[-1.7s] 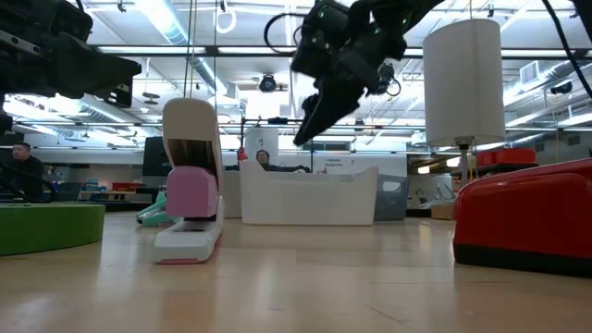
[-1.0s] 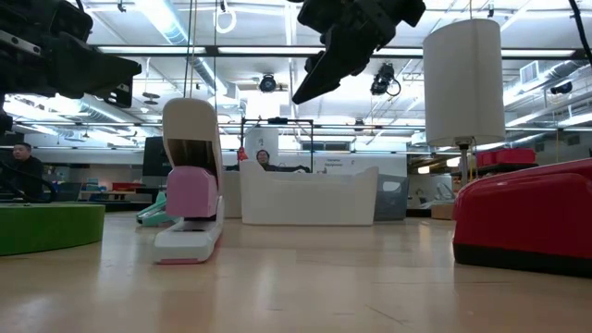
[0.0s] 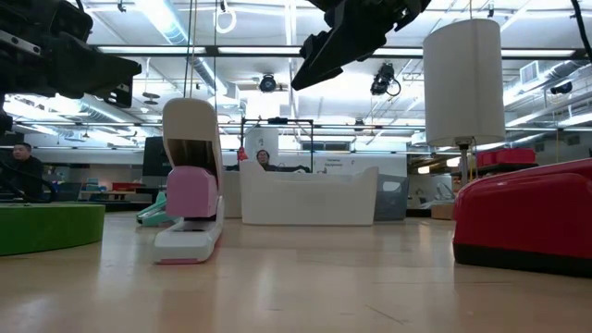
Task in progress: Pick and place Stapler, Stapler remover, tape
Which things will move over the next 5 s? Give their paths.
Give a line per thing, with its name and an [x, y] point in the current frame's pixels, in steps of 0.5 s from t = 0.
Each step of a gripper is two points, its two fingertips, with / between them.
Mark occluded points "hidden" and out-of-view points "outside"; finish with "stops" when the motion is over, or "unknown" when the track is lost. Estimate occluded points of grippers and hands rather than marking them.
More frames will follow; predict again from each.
robot's right gripper: [313, 74]/[296, 88] [310, 78]/[296, 91] [313, 67]/[296, 83] [304, 62]/[289, 77] [310, 65]/[300, 81] [356, 31]/[341, 57] [449, 61]/[420, 87] outside/[551, 83] outside outside outside

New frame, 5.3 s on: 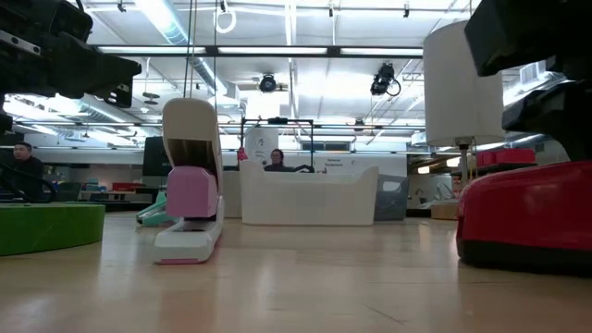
red stapler: [544, 218] [542, 202] [441, 62] [312, 14] [294, 22] [292, 28] [290, 35] [286, 27] [283, 20] [284, 19] [288, 24]
robot's left gripper: [137, 68]/[136, 68] [137, 69]/[136, 68] [137, 69]/[136, 68] [137, 68]/[136, 68] [141, 72]/[141, 72] [145, 73]/[145, 73] [151, 18]/[150, 17] outside outside outside [250, 5]/outside
robot's right gripper: outside outside [406, 46]/[393, 68] outside/[289, 3] [284, 23]/[290, 32] [279, 28]/[284, 34] [277, 27]/[284, 35] [267, 11]/[274, 21] [266, 8]/[272, 19] [266, 2]/[269, 14] [272, 8]/[274, 20]

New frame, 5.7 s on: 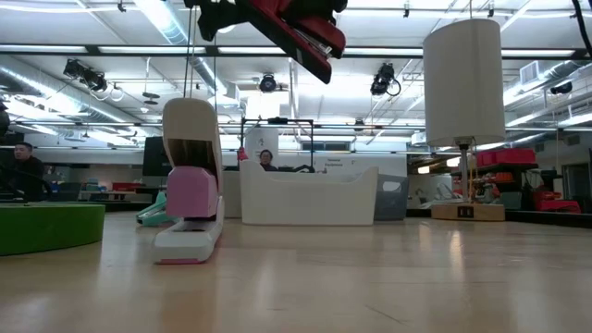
red stapler: [292, 31] [293, 31] [294, 31] [295, 32] [292, 37] [274, 49] [274, 59] [263, 101] [255, 138] [256, 154] [264, 162]
robot's left gripper: [259, 13]/outside [262, 13]/outside [262, 12]/outside [262, 12]/outside [261, 15]/outside [261, 17]/outside [260, 28]/[262, 10] [245, 63]/[252, 55] [250, 104]/[258, 100] [256, 117]/[264, 114] [267, 128]/[274, 126]
robot's right gripper: [284, 20]/[284, 32] [285, 21]/[285, 33] [285, 21]/[286, 34] [285, 21]/[286, 33] [283, 16]/[284, 32] [288, 10]/[290, 31] [305, 0]/[310, 16] outside/[312, 14] stops

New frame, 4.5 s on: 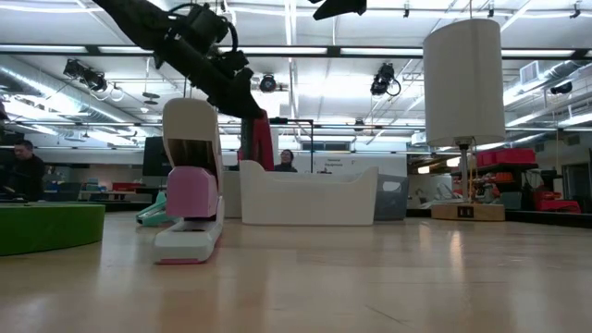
red stapler: [256, 154] [264, 162] [271, 170] [261, 181] [254, 190] stops
robot's left gripper: [256, 117]/[264, 114] [267, 128]/[274, 126] [270, 139]/[277, 137] [268, 143]/[276, 141] [268, 140]/[278, 138] [257, 107]/[266, 100] [238, 92]/[242, 78] [194, 118]/[192, 104] [181, 156]/[177, 147] [178, 185]/[175, 180] [179, 201]/[176, 196]

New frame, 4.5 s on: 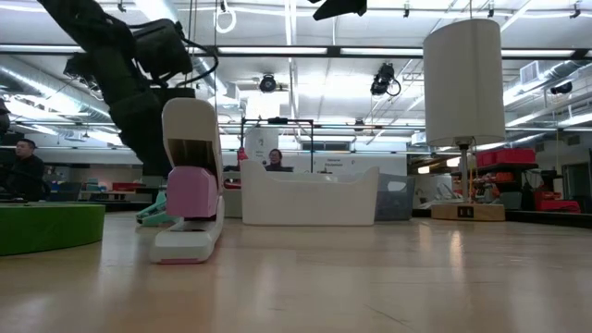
robot's left gripper: [178, 185]/[175, 180] [179, 201]/[176, 196] [175, 203]/[171, 199] [167, 206]/[163, 203] [169, 207]/[164, 203] [174, 213]/[169, 208] [174, 213]/[171, 209] [172, 211]/[172, 210] [175, 207]/[175, 206] [185, 199]/[185, 199] [200, 180]/[200, 180]

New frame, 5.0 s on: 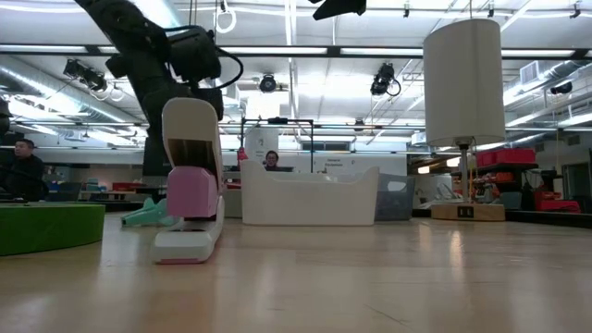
pink staple remover: hidden hidden hidden [276, 78] [284, 49] [291, 19] stops
robot's left gripper: [200, 180]/[200, 180] [213, 154]/[213, 154] [246, 116]/[246, 116] [276, 74]/[276, 74] [283, 38]/[283, 38] [288, 24]/[287, 24] stops
robot's right gripper: [309, 2]/[314, 17] [309, 2]/[314, 17] [312, 12]/[319, 24] [314, 10]/[318, 24] outside/[313, 13] outside/[313, 11] outside/[303, 14] outside/[296, 20] outside/[296, 16] stops

